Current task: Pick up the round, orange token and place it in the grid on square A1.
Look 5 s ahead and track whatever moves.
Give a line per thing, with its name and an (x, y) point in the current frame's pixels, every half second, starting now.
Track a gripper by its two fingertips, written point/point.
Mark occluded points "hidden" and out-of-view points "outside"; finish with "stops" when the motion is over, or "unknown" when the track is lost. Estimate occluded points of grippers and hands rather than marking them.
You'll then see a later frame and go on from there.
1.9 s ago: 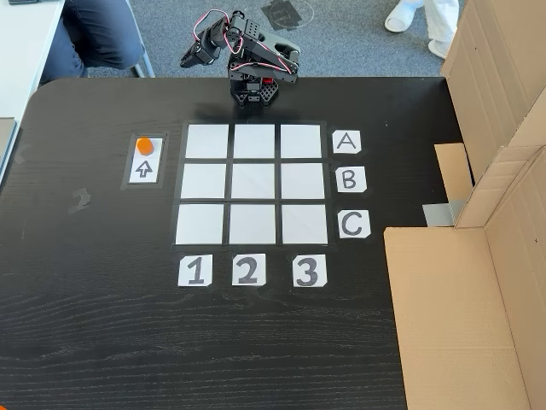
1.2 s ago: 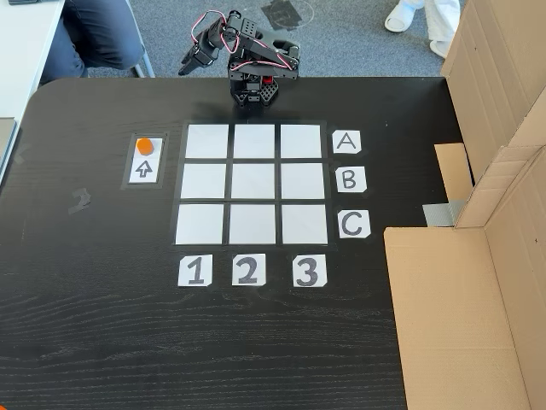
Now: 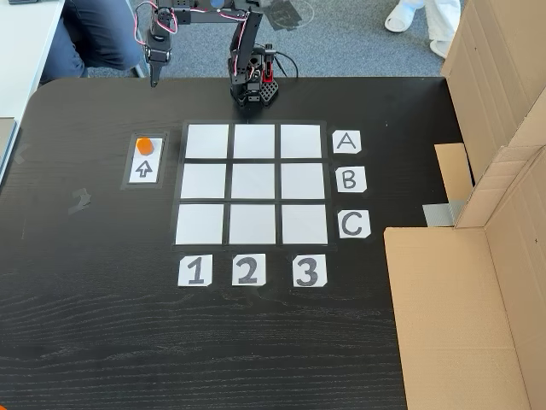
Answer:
round orange token: (145, 146) (145, 146) (145, 146) (145, 146) (145, 146) (145, 146) (144, 146) (143, 145) (140, 140) (139, 129) (152, 97)
gripper: (154, 82)/(153, 73) (153, 103)/(148, 90) (153, 121)/(147, 104) (151, 132)/(143, 114) (151, 142)/(143, 124) (149, 146)/(141, 128) (147, 148)/(140, 130) (147, 149)/(141, 134) (147, 149)/(144, 141) (134, 134)/(131, 126) (145, 98)/(143, 90)

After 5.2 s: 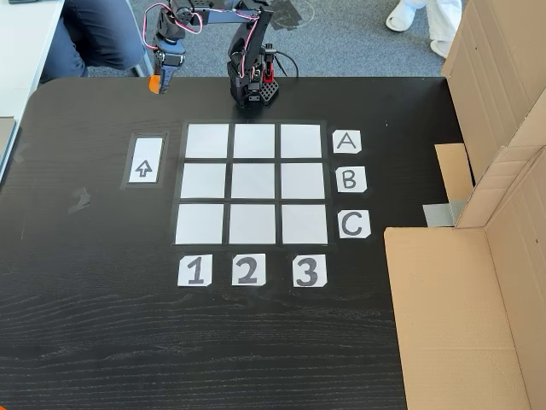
round orange token: (157, 84) (188, 98) (205, 110) (203, 121) (203, 129) (205, 133) stops
gripper: (161, 90)/(158, 82) (194, 99)/(189, 92) (212, 113)/(205, 107) (209, 126)/(203, 119) (206, 134)/(199, 128) (209, 137)/(202, 130) (209, 137)/(201, 130) (207, 138)/(194, 127) (187, 133)/(176, 119) (164, 97)/(155, 82) (164, 47)/(164, 33)

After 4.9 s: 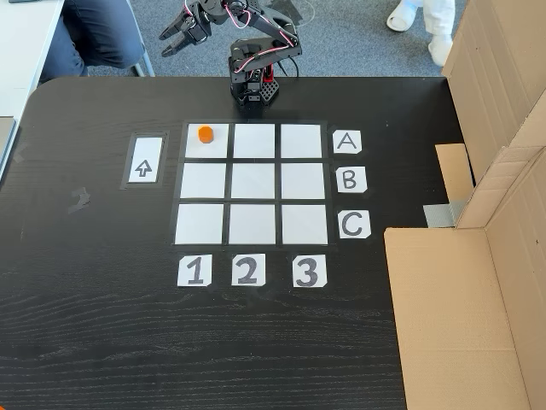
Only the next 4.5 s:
gripper: (161, 51)/(159, 37) (179, 49)/(180, 39) (180, 64)/(182, 57) (177, 74)/(179, 69) (179, 77)/(180, 74) stops

